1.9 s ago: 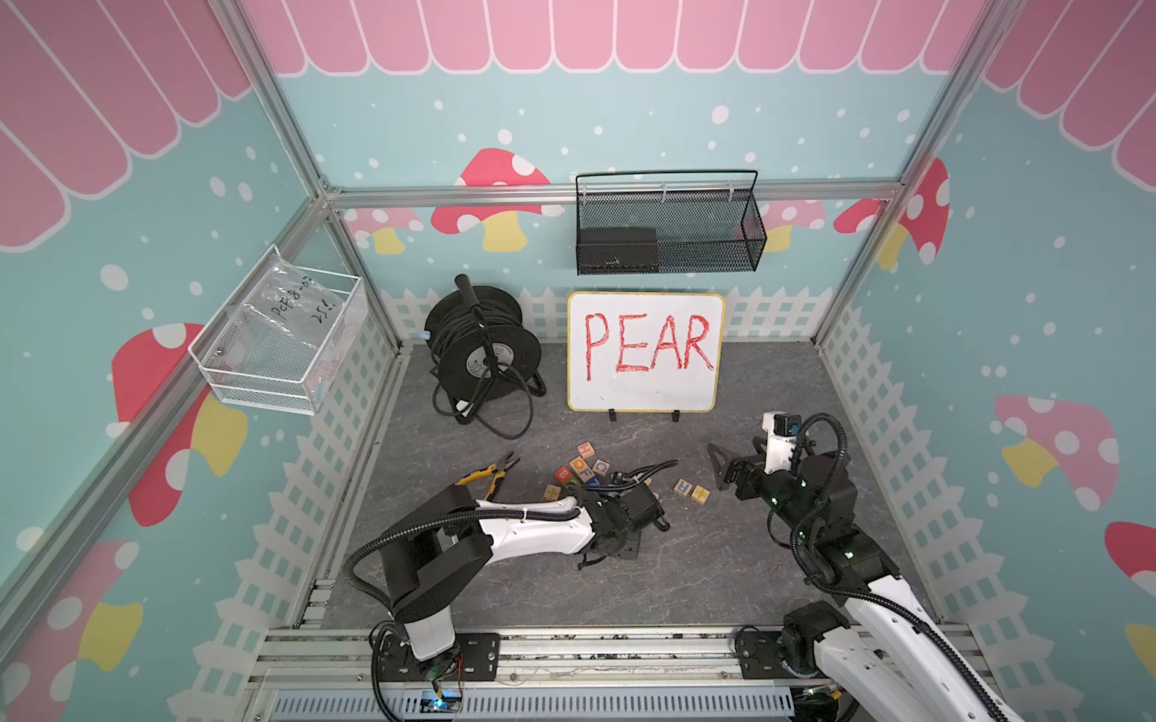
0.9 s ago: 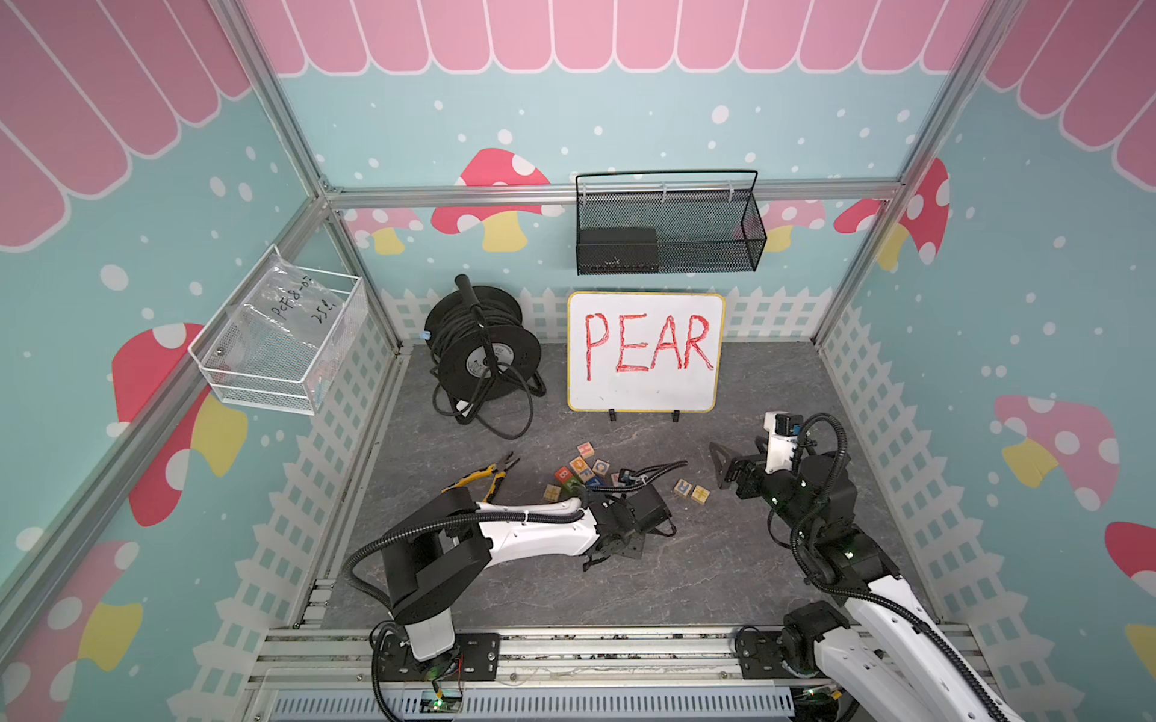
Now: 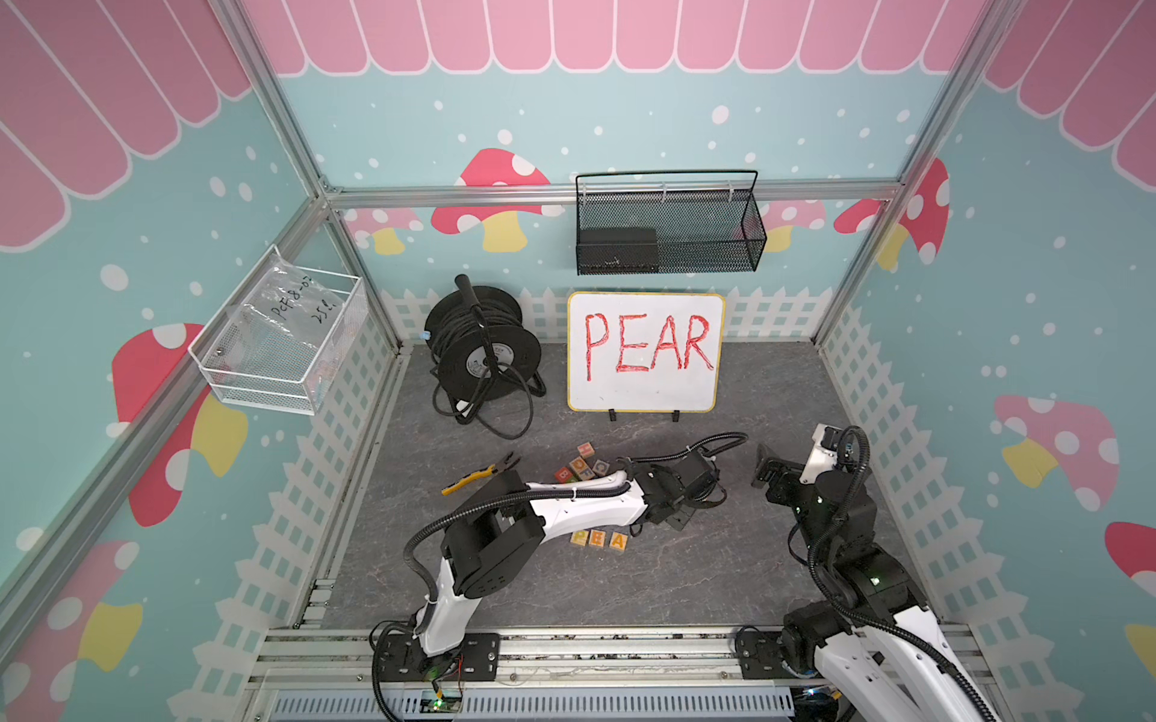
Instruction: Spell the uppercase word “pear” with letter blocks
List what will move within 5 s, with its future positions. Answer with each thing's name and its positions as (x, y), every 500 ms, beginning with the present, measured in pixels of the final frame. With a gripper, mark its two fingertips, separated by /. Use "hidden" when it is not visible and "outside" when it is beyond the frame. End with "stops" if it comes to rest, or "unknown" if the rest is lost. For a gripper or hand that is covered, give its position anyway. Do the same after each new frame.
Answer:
wooden block with blue R: hidden hidden (683, 487) (683, 487) hidden hidden hidden hidden hidden hidden (679, 460)
robot's left gripper: (666, 490)/(685, 506) (672, 490)/(690, 505) (654, 472)/(671, 484) (655, 475)/(674, 489) (665, 482)/(685, 498) (668, 476)/(688, 492) (657, 465)/(676, 480) (645, 466)/(665, 481) (639, 464)/(660, 477) (649, 455)/(669, 467) (645, 447)/(666, 459)
robot's right gripper: (761, 445)/(813, 457) (771, 447)/(824, 463) (775, 451)/(828, 467) stops

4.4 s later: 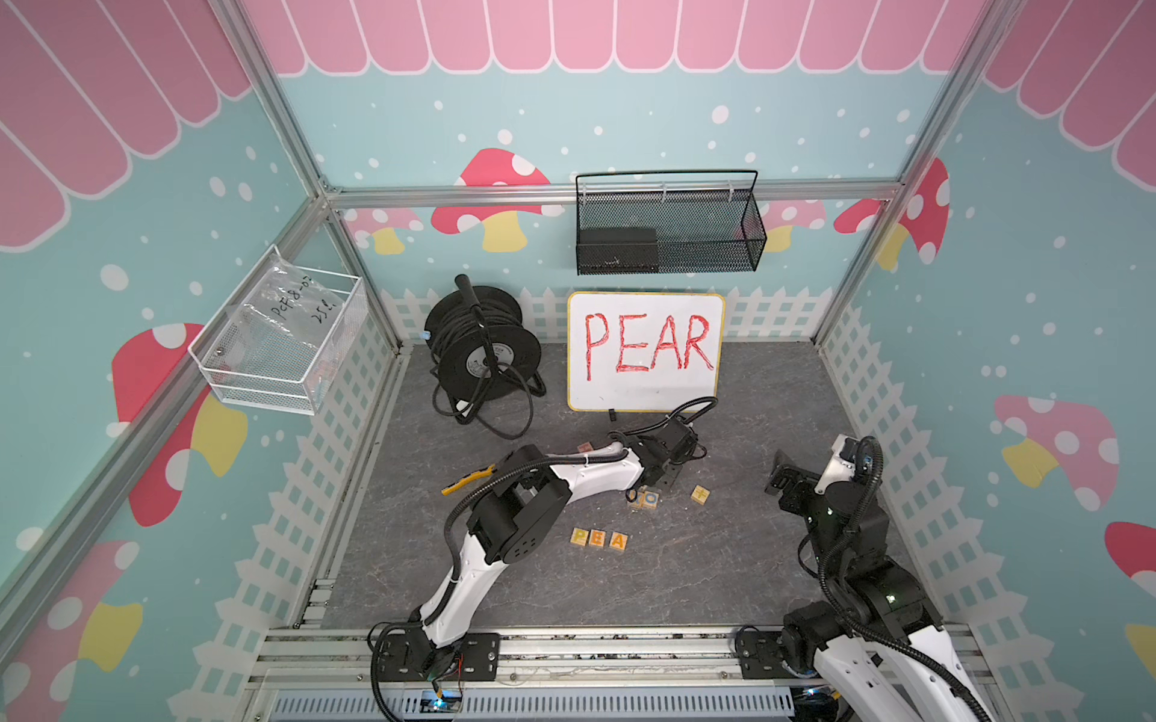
robot's left gripper: (647, 457)/(668, 470) (644, 449)/(665, 461) (649, 445)/(670, 456) (648, 444)/(670, 455) (660, 451)/(683, 461) (665, 455)/(689, 465) (668, 453)/(689, 462) (671, 456)/(686, 463) (672, 456)/(683, 461) (665, 453)/(676, 457) (637, 491)/(648, 495)
robot's right gripper: (779, 452)/(832, 470) (780, 453)/(833, 470) (780, 453)/(833, 470) (772, 451)/(825, 466) (739, 452)/(787, 458) stops

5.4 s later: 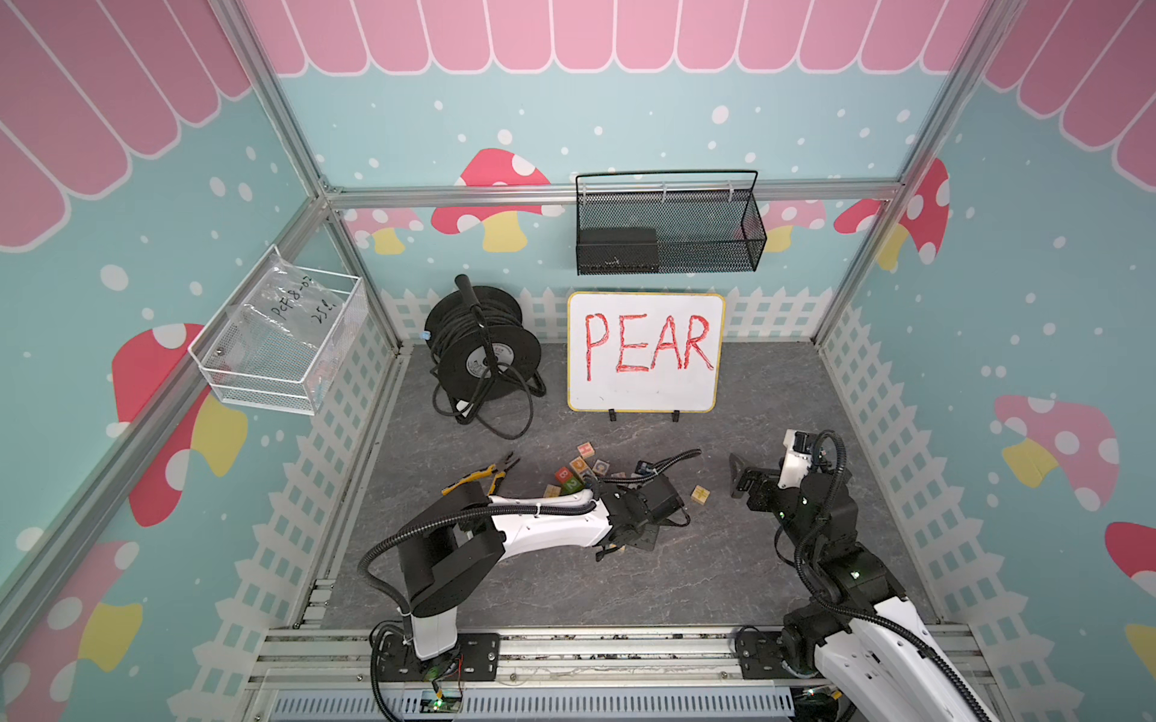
robot's left gripper: (631, 523)/(643, 527) (634, 535)/(646, 538) (634, 538)/(646, 542) (632, 541)/(644, 545) (632, 542)/(644, 546) (633, 545)/(646, 549) (631, 548)/(647, 553) (628, 550)/(649, 558) (622, 523)/(649, 531) (557, 501)/(586, 501) (553, 508)/(582, 507)
robot's right gripper: (732, 455)/(779, 460) (731, 454)/(777, 459) (731, 454)/(777, 459) (731, 454)/(778, 459) (732, 454)/(778, 459) (733, 454)/(779, 459) (733, 454)/(780, 459) (733, 454)/(780, 459) (729, 459)/(775, 464) (703, 498)/(744, 501) (676, 532)/(717, 532)

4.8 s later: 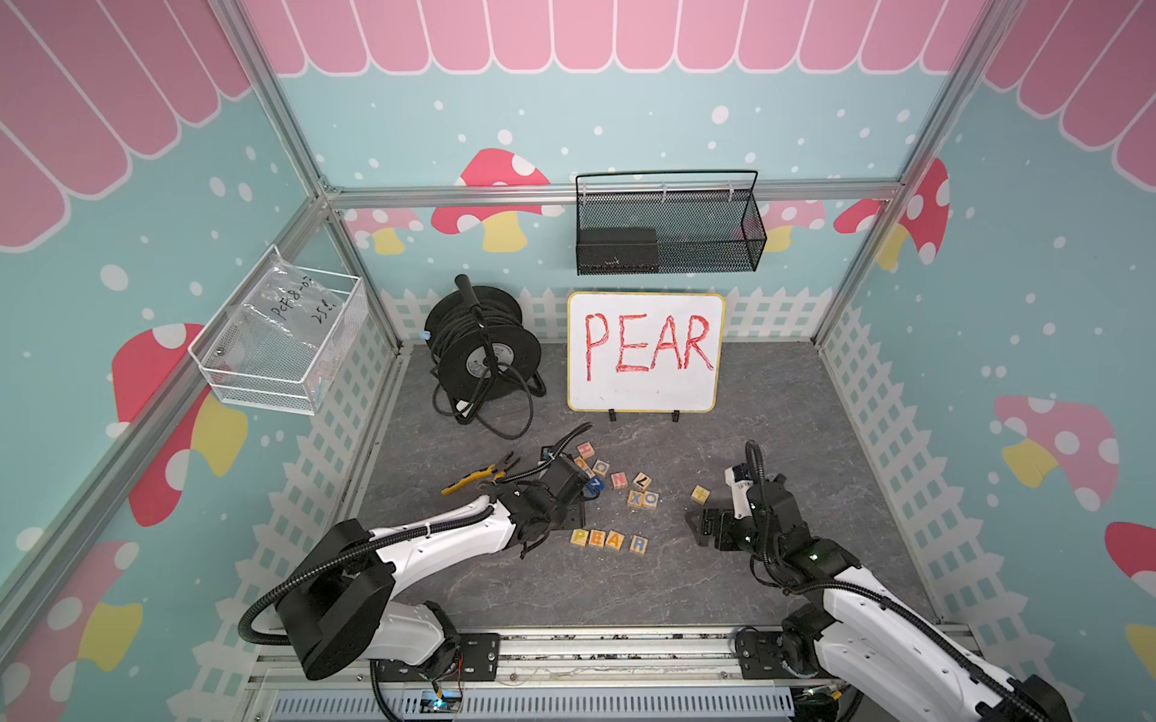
robot's left gripper: (551, 507)/(581, 507) (555, 511)/(584, 510) (557, 516)/(586, 515) (560, 513)/(589, 512) (563, 512)/(591, 511) (561, 518)/(589, 517) (556, 526)/(584, 524) (566, 529)/(593, 526) (581, 528)/(606, 524) (577, 532)/(603, 527) (569, 539)/(596, 534)
robot's right gripper: (687, 516)/(726, 517) (673, 533)/(714, 538) (661, 528)/(703, 533) (653, 527)/(697, 530) (654, 534)/(699, 536) stops

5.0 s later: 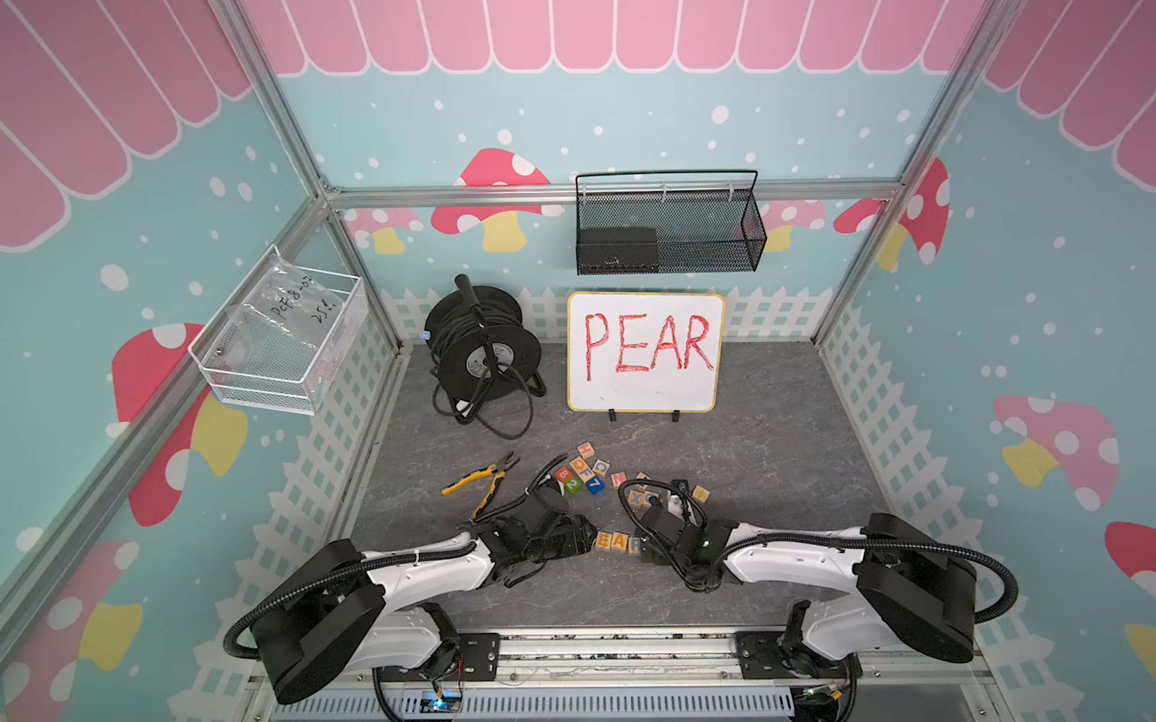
robot's right gripper: (646, 538)/(692, 538) (646, 538)/(692, 538) (646, 539)/(692, 538) (645, 542)/(690, 542) (634, 561)/(678, 555) (633, 563)/(678, 557) (633, 560)/(679, 556) (633, 559)/(679, 554) (633, 557)/(680, 554) (633, 560)/(680, 559) (636, 564)/(682, 566)

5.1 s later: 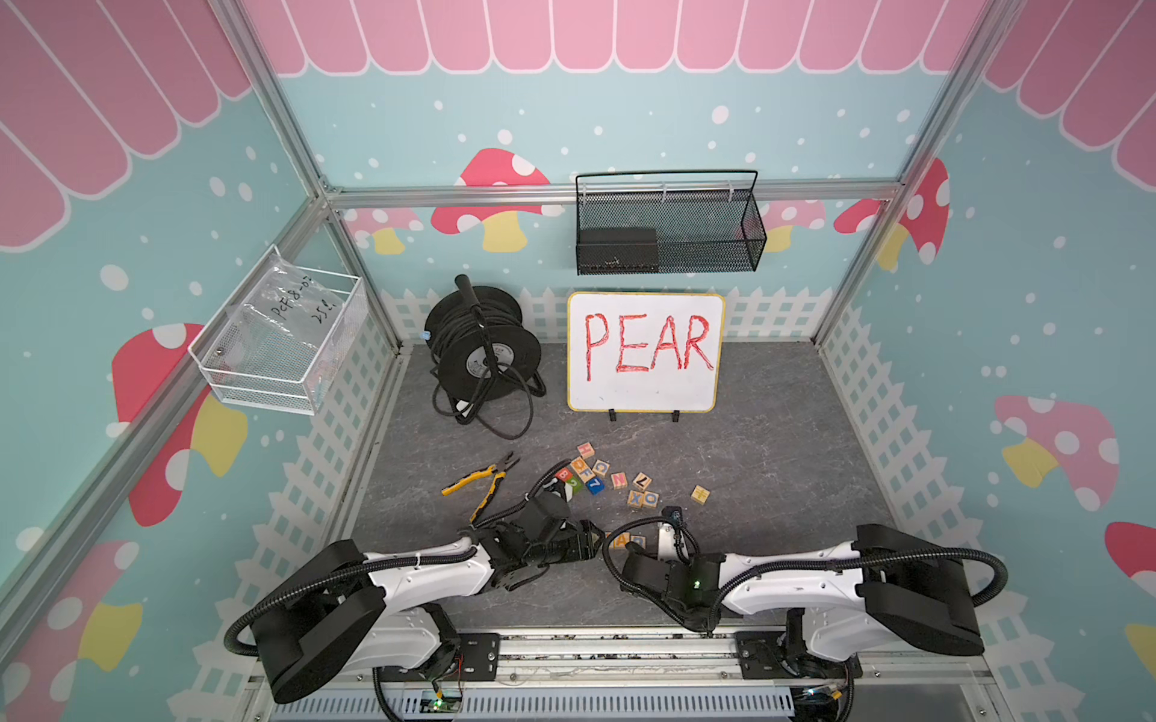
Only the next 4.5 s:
robot's right gripper: (636, 564)/(682, 566) (636, 563)/(683, 564) (636, 562)/(683, 564) (640, 558)/(687, 562) (641, 554)/(689, 560) (675, 574)/(725, 591) (691, 550)/(739, 572) (670, 541)/(717, 550) (653, 535)/(699, 535) (645, 535)/(690, 531)

